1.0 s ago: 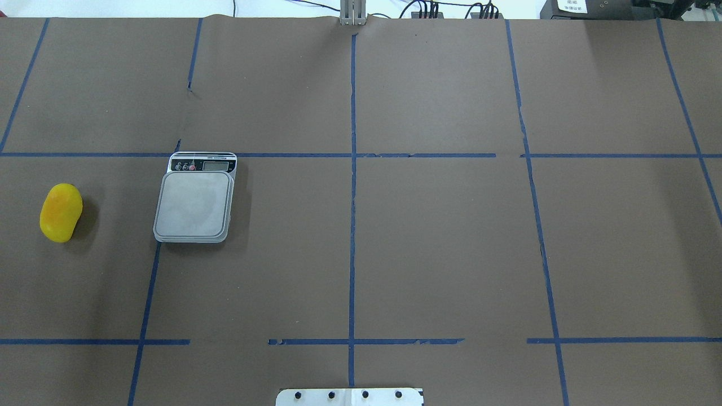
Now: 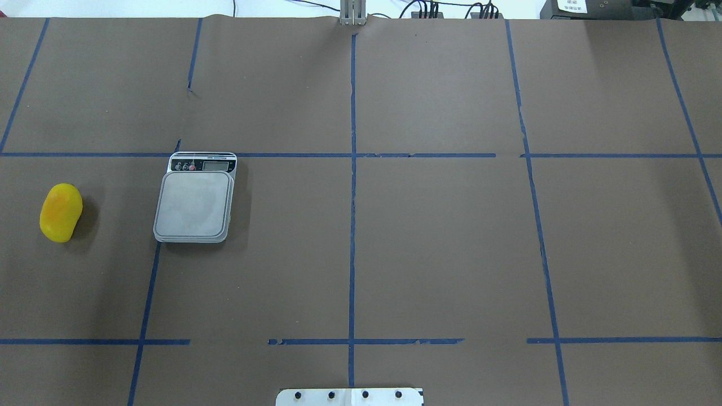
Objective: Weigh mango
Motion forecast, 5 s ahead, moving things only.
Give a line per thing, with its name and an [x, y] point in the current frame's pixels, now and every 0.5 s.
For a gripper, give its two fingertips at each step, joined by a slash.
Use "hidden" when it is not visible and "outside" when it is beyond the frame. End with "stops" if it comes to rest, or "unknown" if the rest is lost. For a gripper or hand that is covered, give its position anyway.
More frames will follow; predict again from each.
yellow mango: [61, 212] [61, 212] [61, 212] [61, 212] [60, 212] [60, 212] [60, 212] [62, 214] [51, 206] [98, 201] [145, 197]
black robot gripper: outside outside [60, 195]/[21, 190] [69, 204]/[33, 199] [73, 208]/[37, 203] [77, 212]/[41, 207] [79, 218]/[42, 212] [80, 220]/[44, 212] [69, 214]/[30, 204] [115, 207]/[78, 198] [162, 200]/[126, 193]

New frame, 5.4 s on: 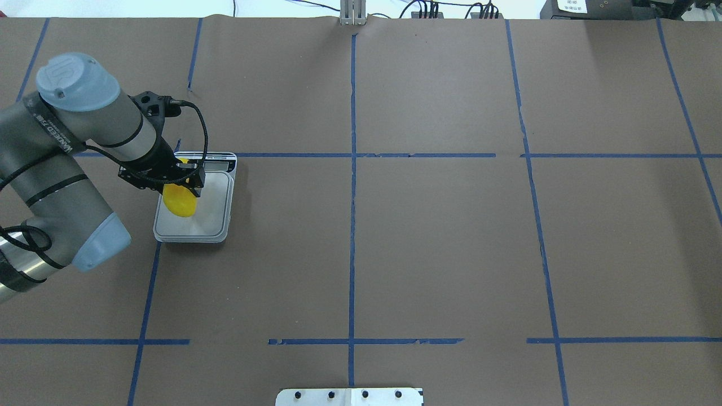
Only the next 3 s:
black robot gripper: [197, 194]/[162, 188] [152, 166]/[115, 158] [107, 137]/[67, 127] [62, 109]/[20, 97] outside outside outside

